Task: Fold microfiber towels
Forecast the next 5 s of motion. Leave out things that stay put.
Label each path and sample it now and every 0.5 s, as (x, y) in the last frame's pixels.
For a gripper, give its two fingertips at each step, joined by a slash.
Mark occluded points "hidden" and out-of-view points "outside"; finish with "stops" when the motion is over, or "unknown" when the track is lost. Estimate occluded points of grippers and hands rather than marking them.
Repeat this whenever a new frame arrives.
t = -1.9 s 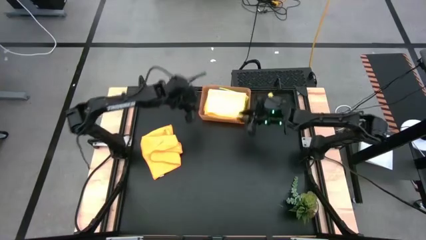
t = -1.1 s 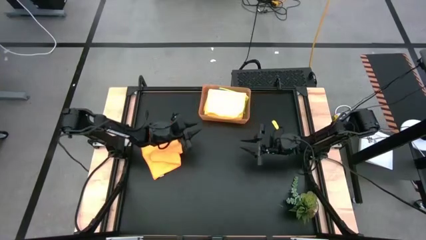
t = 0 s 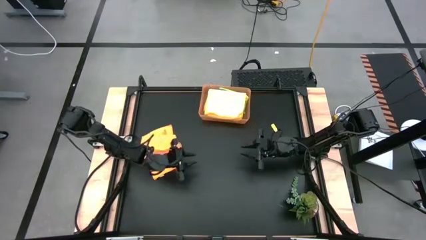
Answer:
orange-yellow microfiber towel: (161, 151) (161, 151) (161, 151) (161, 151) (161, 151) (162, 151) (162, 152) (162, 152) (164, 154) (167, 158) (170, 163)
left gripper: (196, 155)/(197, 163) (182, 157)/(182, 165) (173, 160)/(173, 167) (163, 162)/(164, 170) (153, 164)/(154, 172) (162, 161)/(163, 169) (161, 159)/(163, 167) (157, 159)/(159, 166) (161, 162)/(163, 165) (167, 164)/(168, 166) (173, 166)/(174, 168)
right gripper: (240, 147)/(240, 154) (242, 152)/(241, 159) (242, 151)/(241, 158) (242, 150)/(241, 156) (242, 149)/(242, 155) (242, 148)/(241, 155) (242, 148)/(241, 155) (242, 148)/(241, 155) (235, 150)/(235, 157) (219, 155)/(220, 163) (203, 159)/(205, 168)

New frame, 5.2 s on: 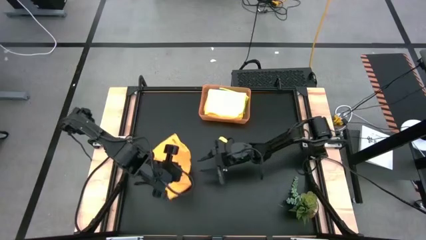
orange-yellow microfiber towel: (172, 165) (181, 178) (191, 190) (190, 191) (188, 188) (189, 189) (189, 189) (192, 188) (199, 188) (206, 188) (209, 189)
left gripper: (176, 167)/(176, 169) (176, 172)/(176, 174) (176, 178)/(176, 180) (175, 177)/(175, 179) (177, 176)/(177, 178) (179, 176)/(179, 178) (179, 175)/(179, 177) (177, 173)/(177, 175) (173, 171)/(172, 173) (169, 169)/(168, 171) (167, 173)/(166, 175)
right gripper: (197, 161)/(199, 171) (196, 164)/(200, 173) (196, 167)/(201, 176) (197, 181)/(205, 187) (198, 180)/(204, 187) (199, 178)/(204, 186) (204, 186)/(209, 190) (214, 185)/(215, 188) (227, 188)/(228, 191) (240, 191)/(241, 194) (246, 190)/(248, 192)

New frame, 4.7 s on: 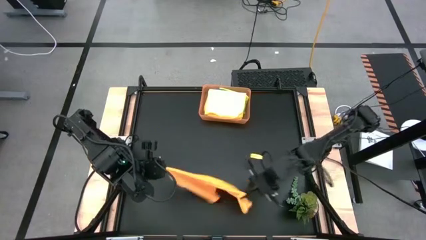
orange-yellow microfiber towel: (208, 187) (209, 190) (210, 185) (211, 179) (212, 172) (225, 169) (233, 169) stops
left gripper: (167, 169)/(166, 171) (167, 176)/(166, 178) (171, 170)/(170, 172) (177, 161)/(176, 163) (183, 151)/(182, 154) (186, 144)/(185, 151) (199, 143)/(198, 153) (213, 143)/(213, 152) (222, 141)/(222, 150) (227, 140)/(228, 148) (228, 141)/(229, 146)
right gripper: (245, 193)/(246, 195) (247, 188)/(249, 190) (249, 178)/(250, 180) (251, 167)/(252, 169) (253, 156)/(253, 158) (263, 151)/(263, 153) (266, 149)/(267, 151) (264, 148)/(264, 150) stops

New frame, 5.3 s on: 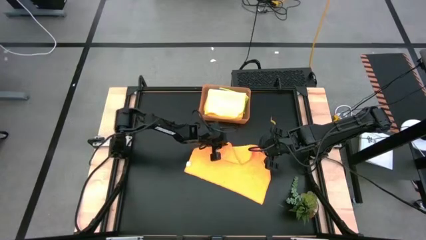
orange-yellow microfiber towel: (232, 168) (232, 168) (227, 171) (223, 175) (222, 176) (222, 176) (221, 177) stops
left gripper: (227, 143)/(228, 145) (218, 139)/(218, 141) (205, 152)/(205, 154) (192, 165)/(192, 167) (188, 167)/(188, 172) (186, 168)/(186, 178) (183, 172)/(183, 181) (179, 179)/(178, 189) (184, 180)/(182, 186) (186, 179)/(185, 181) (186, 179)/(185, 181)
right gripper: (262, 148)/(263, 150) (260, 152)/(261, 154) (259, 167)/(259, 169) (257, 181)/(258, 184) (254, 185)/(256, 192) (253, 184)/(256, 196) (253, 185)/(255, 194) (252, 183)/(254, 191) (252, 185)/(254, 193) (252, 191)/(255, 199) (256, 195)/(258, 201)

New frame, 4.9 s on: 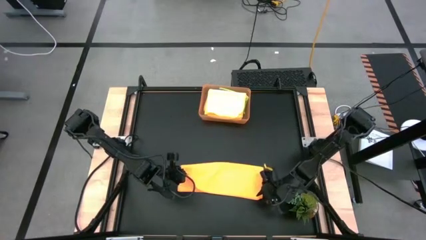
left gripper: (186, 179)/(185, 181) (186, 179)/(185, 181) (186, 179)/(185, 181) (184, 168)/(181, 179) (181, 176)/(182, 185) (178, 183)/(183, 191) (183, 184)/(183, 193) (183, 185)/(183, 194) (183, 189)/(184, 192) (184, 183)/(184, 186) (184, 175)/(184, 177)
right gripper: (256, 195)/(258, 201) (256, 195)/(258, 201) (257, 197)/(258, 199) (254, 193)/(255, 195) (254, 192)/(255, 194) (254, 190)/(254, 192) (254, 189)/(254, 191) (254, 189)/(254, 191) (254, 189)/(254, 191) (255, 184)/(255, 186) (256, 177)/(256, 179)

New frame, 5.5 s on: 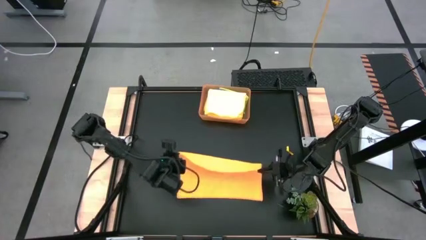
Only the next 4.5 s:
left gripper: (184, 167)/(184, 169) (183, 172)/(183, 174) (181, 177)/(181, 179) (179, 181)/(179, 183) (178, 189)/(178, 191) (178, 191)/(178, 196) (185, 182)/(184, 191) (196, 177)/(195, 183) (191, 171)/(190, 179) (189, 169)/(187, 177)
right gripper: (257, 170)/(258, 172) (256, 176)/(257, 178) (255, 181)/(256, 183) (256, 187)/(256, 189) (257, 189)/(258, 191) (259, 192)/(261, 198) (254, 179)/(256, 187) (257, 169)/(259, 177) (256, 166)/(259, 174) (256, 163)/(257, 171)

